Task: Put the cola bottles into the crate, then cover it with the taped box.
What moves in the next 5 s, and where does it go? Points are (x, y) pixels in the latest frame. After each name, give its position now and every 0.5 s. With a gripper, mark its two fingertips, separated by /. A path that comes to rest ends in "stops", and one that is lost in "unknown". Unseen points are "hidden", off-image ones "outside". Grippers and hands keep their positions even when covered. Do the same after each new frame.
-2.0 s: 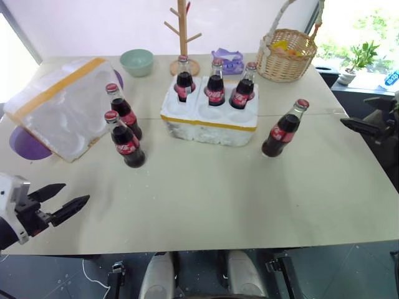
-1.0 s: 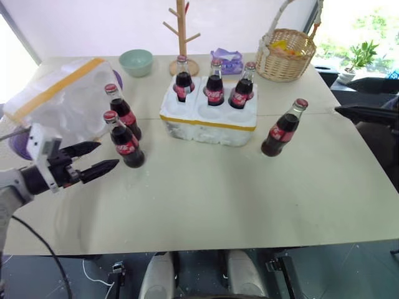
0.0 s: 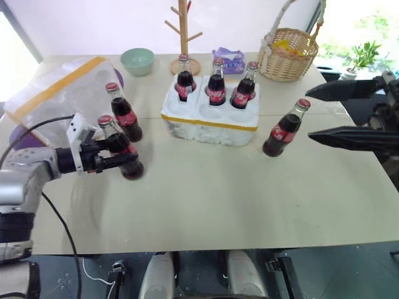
glass cola bottle: (123, 150) (166, 92) (210, 82) (218, 96) (218, 99) stops
glass cola bottle: (125, 115) (130, 112) (130, 112) (130, 112) (130, 112) (130, 112) (130, 112) (145, 89) (173, 67) (184, 88) (186, 95)
white foam box with yellow tape: (65, 108) (72, 104) stops
left gripper: (123, 140)/(139, 156) (169, 85)/(187, 101) (215, 77)/(228, 89) (201, 97)/(212, 110) (149, 107)/(162, 122) (115, 110)/(135, 122) (127, 105)/(143, 114) (146, 87)/(161, 95) (175, 67)/(189, 77) (185, 84)/(197, 96) (187, 99)/(197, 118)
right gripper: (305, 94)/(307, 135) (299, 97)/(294, 132) (302, 104)/(291, 135) (302, 108)/(289, 137) (293, 110)/(281, 139) (290, 107)/(277, 134) (291, 105)/(277, 131) (293, 106)/(278, 131) (297, 108)/(280, 133) (301, 112)/(284, 136) (307, 126)/(287, 145)

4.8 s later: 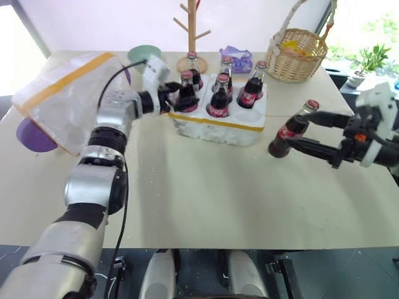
glass cola bottle: (290, 131) (290, 131) (287, 131) (284, 105) (281, 79) (259, 91) (244, 104) (247, 104) (249, 105) stops
white foam box with yellow tape: (72, 104) (72, 104) (72, 104) (71, 105) (69, 106) (69, 107) (69, 107) (73, 104) (76, 102) (92, 61) (144, 29)
left gripper: (183, 85)/(199, 100) (193, 120)/(194, 145) (199, 112)/(206, 136) (195, 109)/(203, 132) (190, 105)/(200, 128) (175, 102)/(187, 125) (135, 98)/(149, 120) (86, 109)/(101, 131) (37, 120)/(54, 142) (60, 91)/(72, 106) (104, 50)/(109, 61)
right gripper: (302, 116)/(284, 140) (316, 141)/(293, 153) (306, 135)/(283, 142) (292, 106)/(270, 113) (278, 76)/(256, 84) (258, 87)/(238, 98) (264, 95)/(245, 111) (275, 86)/(258, 108) (286, 78)/(272, 105) (300, 88)/(283, 112) (309, 94)/(290, 117)

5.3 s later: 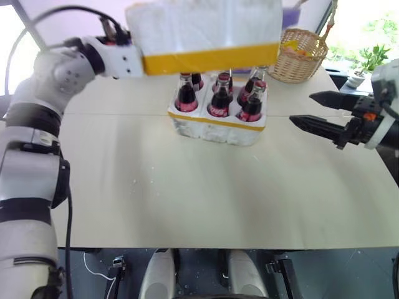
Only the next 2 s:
white foam box with yellow tape: (206, 28) (232, 49) (226, 74) (222, 84) (218, 84)
left gripper: (148, 25)/(147, 35) (167, 36)/(166, 49) (167, 52)/(165, 66) (148, 76)/(148, 98) (114, 98)/(124, 118)
right gripper: (309, 96)/(289, 118) (315, 100)/(294, 120) (315, 107)/(293, 126) (313, 102)/(292, 122) (309, 103)/(289, 121)

